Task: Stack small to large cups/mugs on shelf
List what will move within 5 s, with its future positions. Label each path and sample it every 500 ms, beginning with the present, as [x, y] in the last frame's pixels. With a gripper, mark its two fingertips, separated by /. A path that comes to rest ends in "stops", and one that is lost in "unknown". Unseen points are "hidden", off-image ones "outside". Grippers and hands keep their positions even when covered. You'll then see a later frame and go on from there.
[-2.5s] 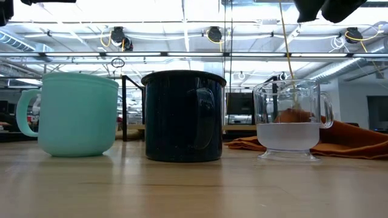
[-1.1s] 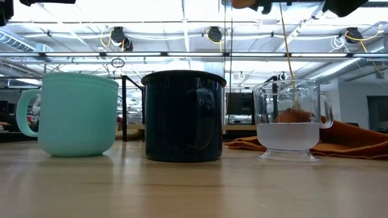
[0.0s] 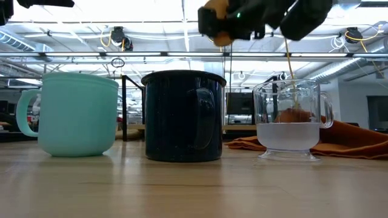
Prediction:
orange plastic cup: [219, 22] [218, 44] [218, 63] [216, 75] [215, 81] [215, 85] [215, 89] hidden hidden hidden hidden
robot's left gripper: [75, 4]/outside [73, 9]/outside [73, 11]/outside stops
robot's right gripper: [208, 32]/[225, 33] [211, 56]/[227, 57] [213, 66]/[229, 69] [209, 75]/[224, 77] [211, 82]/[226, 82] [210, 85]/[224, 86] [212, 89]/[225, 89] [214, 94]/[228, 94] [214, 94]/[228, 94] [214, 94]/[228, 94] [210, 94]/[224, 94]

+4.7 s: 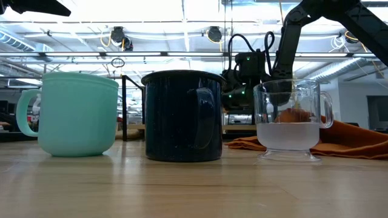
orange plastic cup: hidden hidden [215, 90] [215, 94] [215, 98] [216, 103] [218, 108] stops
robot's left gripper: [71, 13]/outside [71, 14]/outside [70, 15]/outside [70, 15]/outside [70, 15]/outside [70, 15]/outside [70, 15]/outside [70, 16]/outside [69, 17]/outside [73, 12]/outside [82, 11]/outside
robot's right gripper: [214, 94]/[228, 94] [210, 92]/[224, 92] [210, 88]/[224, 89] [210, 88]/[224, 89] [209, 90]/[225, 90] [209, 91]/[226, 90] [209, 91]/[226, 90] [211, 84]/[230, 83] [210, 77]/[229, 77] [206, 35]/[226, 35] outside

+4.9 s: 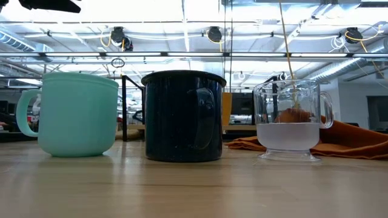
dark blue enamel mug: [184, 116] [184, 116] [184, 116] [184, 116] [184, 116] [184, 116] [184, 116] [184, 116] [184, 116] [182, 115] [176, 112]
robot's left gripper: [82, 10]/outside [81, 7]/outside outside [97, 5]/outside outside [165, 17]/outside [162, 4]/outside [167, 31]/outside [170, 72]/[166, 45] [165, 105]/[161, 85] [164, 112]/[160, 93]

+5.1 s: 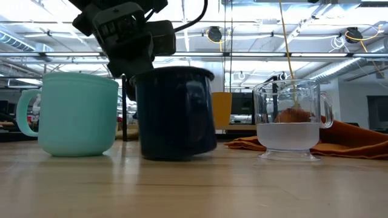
dark blue enamel mug: [175, 112] [172, 114] [166, 115] [157, 115] [166, 110] [180, 84] [174, 76] [168, 69] [163, 60] [160, 44] [158, 58]
robot's left gripper: [162, 114]/[157, 96] [163, 114]/[158, 96] [168, 108]/[165, 96] [170, 99]/[169, 98] [176, 99]/[176, 98] [185, 69]/[185, 69] [173, 54]/[173, 54] [167, 66]/[168, 65] [165, 51]/[165, 50] [160, 38]/[161, 38] [158, 51]/[159, 50]

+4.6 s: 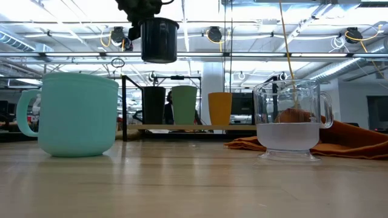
dark blue enamel mug: [159, 41] [158, 62] [158, 78] [158, 86] [157, 91] [157, 96] [155, 103] [158, 105] stops
robot's left gripper: [160, 39]/[160, 38] [157, 58]/[157, 57] [155, 73]/[156, 72] [157, 79]/[157, 79] [159, 84]/[160, 84] [158, 86]/[158, 85] [157, 92]/[158, 92] [160, 92]/[161, 91] stops

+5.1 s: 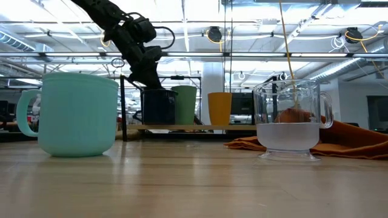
robot's left gripper: [160, 91]/[161, 89] [159, 75]/[160, 73] outside outside [78, 6]/outside [30, 54]/[23, 48] [14, 74]/[4, 70] [28, 83]/[11, 77] [37, 99]/[13, 98] [44, 116]/[24, 121] [46, 133]/[28, 138]

